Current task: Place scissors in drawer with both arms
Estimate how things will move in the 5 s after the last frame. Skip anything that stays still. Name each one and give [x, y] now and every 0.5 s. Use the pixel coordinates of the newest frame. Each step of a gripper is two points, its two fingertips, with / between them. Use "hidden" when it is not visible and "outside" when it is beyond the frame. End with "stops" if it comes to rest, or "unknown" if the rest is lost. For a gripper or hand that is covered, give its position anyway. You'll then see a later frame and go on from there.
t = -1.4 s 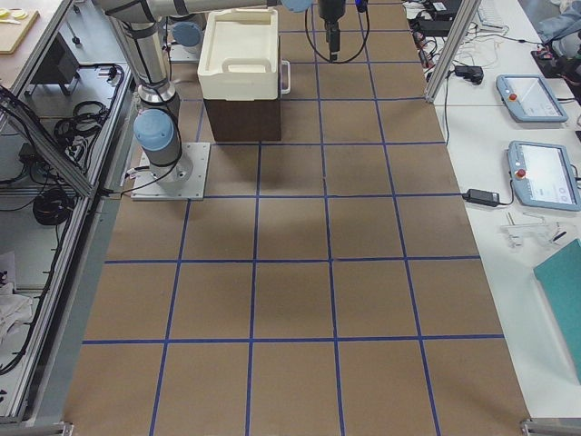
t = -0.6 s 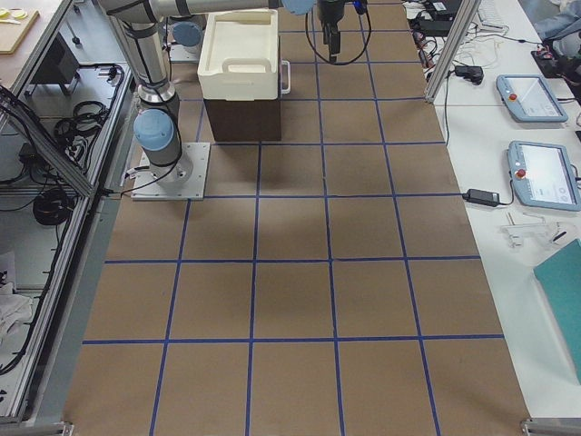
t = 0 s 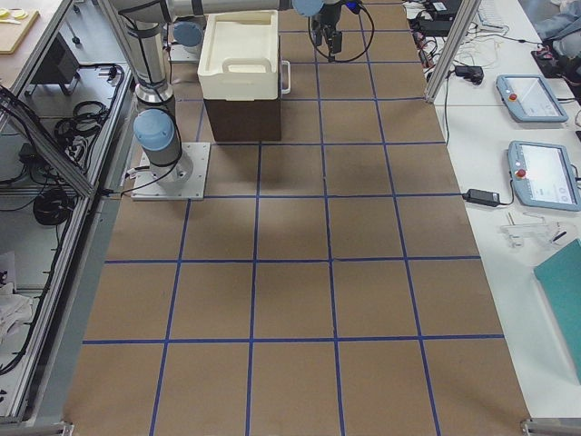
robot's left gripper: outside outside outside outside outside [339, 6]/[322, 8] [340, 10]/[323, 11] [340, 15]/[324, 15] [339, 15]/[323, 15] stops
robot's right gripper: [319, 47]/[331, 61] [309, 54]/[325, 67] [303, 52]/[322, 65] [299, 61]/[320, 72] [295, 68]/[317, 76] [299, 67]/[322, 72] [299, 67]/[322, 71] [297, 66]/[319, 70] [292, 70]/[314, 75] [286, 73]/[307, 79] [285, 74]/[306, 81]

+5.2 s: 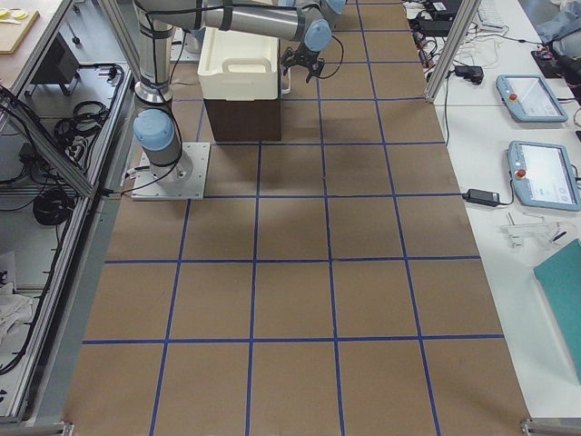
wooden drawer with white handle: [260, 82] [260, 82] [260, 82] [260, 82] [260, 82] [260, 82] [261, 82] [262, 82] [265, 82] [271, 81] [276, 81]
robot's left gripper: [335, 18]/[329, 17] [337, 14]/[331, 14] [341, 4]/[335, 4] stops
robot's right gripper: [284, 75]/[305, 81] [284, 76]/[305, 83] [285, 77]/[305, 84] [286, 78]/[307, 84] [287, 79]/[307, 86] [286, 80]/[307, 86] [286, 80]/[306, 87] [287, 80]/[307, 87] [291, 80]/[312, 86] [298, 83]/[319, 86] [303, 84]/[324, 87]

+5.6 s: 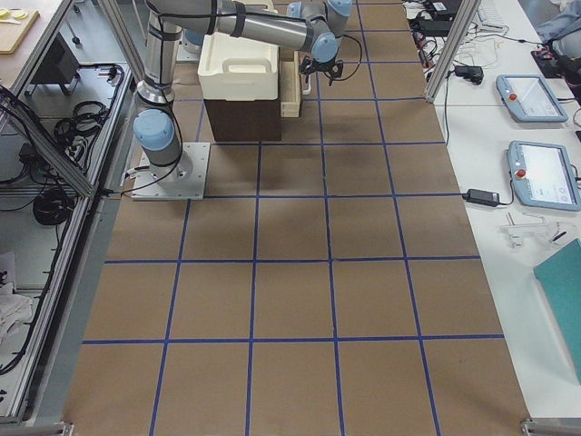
wooden drawer with white handle: [279, 82] [286, 82] [291, 82] [296, 82] [298, 82] [301, 82] stops
robot's left gripper: [343, 1]/[337, 1] [343, 1]/[337, 2] [343, 1]/[336, 2] [342, 1]/[336, 2] [342, 2]/[336, 2] [342, 2]/[336, 2] [342, 2]/[336, 3] [342, 3]/[336, 3] [343, 2]/[337, 3] [346, 8]/[339, 8] [345, 20]/[338, 21]
robot's right gripper: [306, 83]/[328, 85] [314, 83]/[336, 85] [320, 84]/[342, 85] [324, 84]/[346, 85] [328, 84]/[349, 85] [330, 84]/[351, 85] [332, 84]/[353, 85] [333, 82]/[354, 83] [331, 72]/[354, 72] [321, 58]/[346, 60] [304, 57]/[330, 63]

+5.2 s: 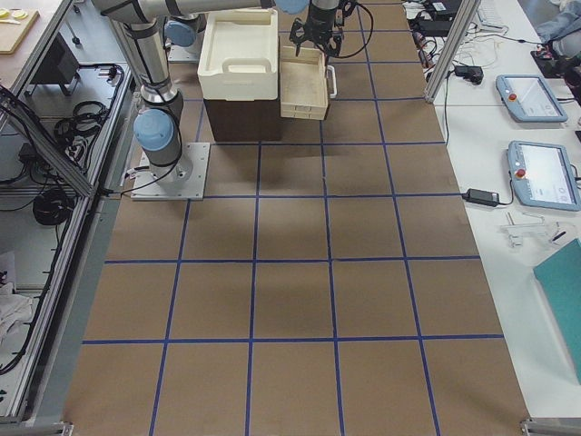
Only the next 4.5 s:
orange-handled scissors: hidden hidden hidden [307, 58] [303, 71] [301, 77] stops
robot's left gripper: [343, 25]/[336, 26] [333, 34]/[326, 34] [321, 47]/[313, 47] [310, 58]/[303, 57] [305, 65]/[297, 64] [309, 61]/[294, 61] [320, 41]/[306, 45] [335, 0]/[324, 11] outside outside
robot's right gripper: [300, 56]/[326, 64] [297, 49]/[320, 62] [305, 45]/[320, 62] [312, 45]/[321, 63] [318, 47]/[324, 65] [322, 48]/[323, 66] [321, 48]/[322, 66] [321, 48]/[321, 66] stops

